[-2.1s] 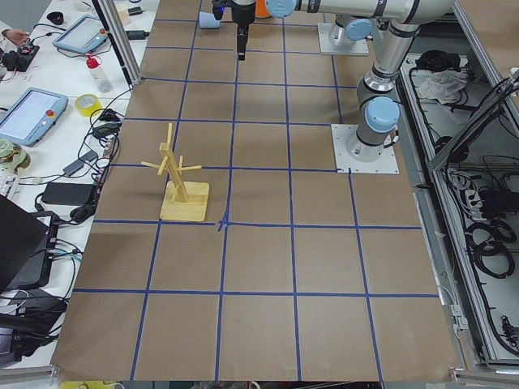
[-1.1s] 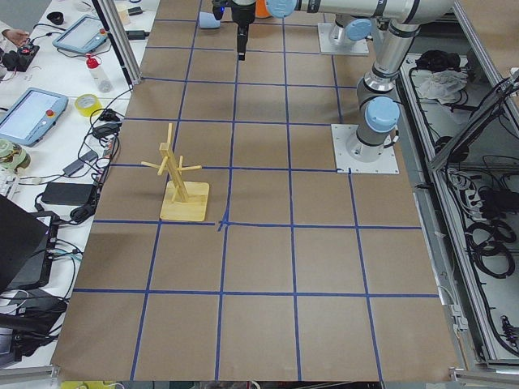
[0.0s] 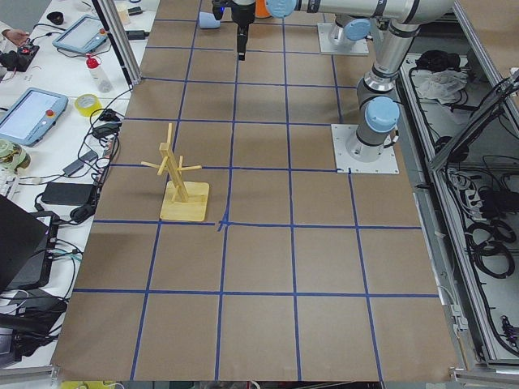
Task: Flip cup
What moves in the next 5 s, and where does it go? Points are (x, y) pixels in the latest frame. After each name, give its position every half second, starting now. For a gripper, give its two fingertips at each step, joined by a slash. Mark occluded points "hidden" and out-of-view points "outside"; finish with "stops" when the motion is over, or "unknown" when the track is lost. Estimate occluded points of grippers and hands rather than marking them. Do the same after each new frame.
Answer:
light blue cup: (209, 20) (209, 20) (209, 20) (209, 20) (209, 20) (209, 21) (208, 31) (208, 42) (214, 57) (223, 72) (227, 80)
robot's right gripper: outside outside (211, 3)/outside (208, 21)/(208, 12) (208, 29)/(208, 19) (207, 29)/(207, 21) (205, 31)/(203, 23) (210, 53)/(204, 45) (227, 75)/(214, 69) (234, 81)/(218, 80) (237, 88)/(222, 88)

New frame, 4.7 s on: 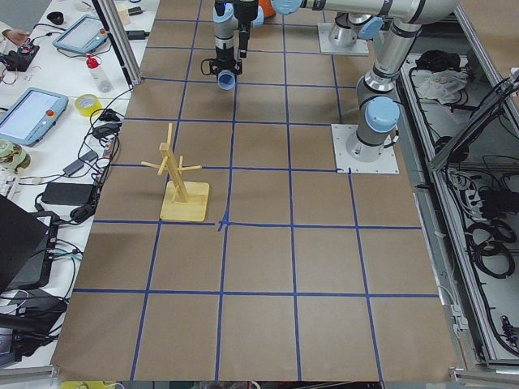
robot's left gripper: (243, 59)/(244, 44) (243, 59)/(244, 44) (243, 59)/(244, 44) (243, 59)/(245, 44) (245, 57)/(246, 41) (240, 63)/(240, 43) (230, 82)/(229, 60) (227, 91)/(225, 70) (223, 92)/(220, 72) (224, 93)/(221, 74) (229, 90)/(225, 73)
robot's right gripper: (235, 83)/(220, 83) (237, 90)/(222, 90) (237, 88)/(219, 88) (237, 76)/(218, 74) (238, 45)/(218, 40) (243, 9)/(225, 2) outside outside outside outside outside

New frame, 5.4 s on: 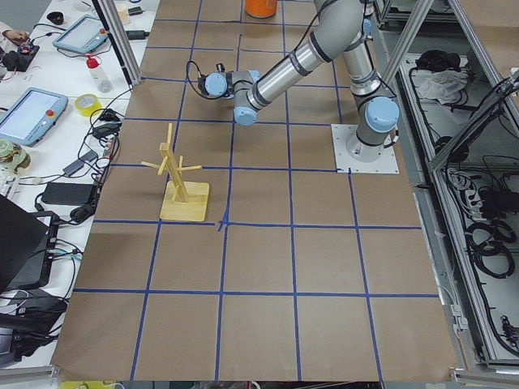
light blue cup: hidden hidden (211, 73) (207, 86) (200, 111) (196, 122) (192, 131) stops
robot's left gripper: (227, 84)/(225, 75) (224, 77)/(223, 75) (211, 64)/(210, 62) (207, 83)/(206, 81) (203, 105)/(203, 104) (196, 122)/(196, 121) (194, 128)/(195, 127) (193, 128)/(195, 124) (204, 105)/(208, 92) (234, 68)/(235, 54) (244, 55)/(244, 40)

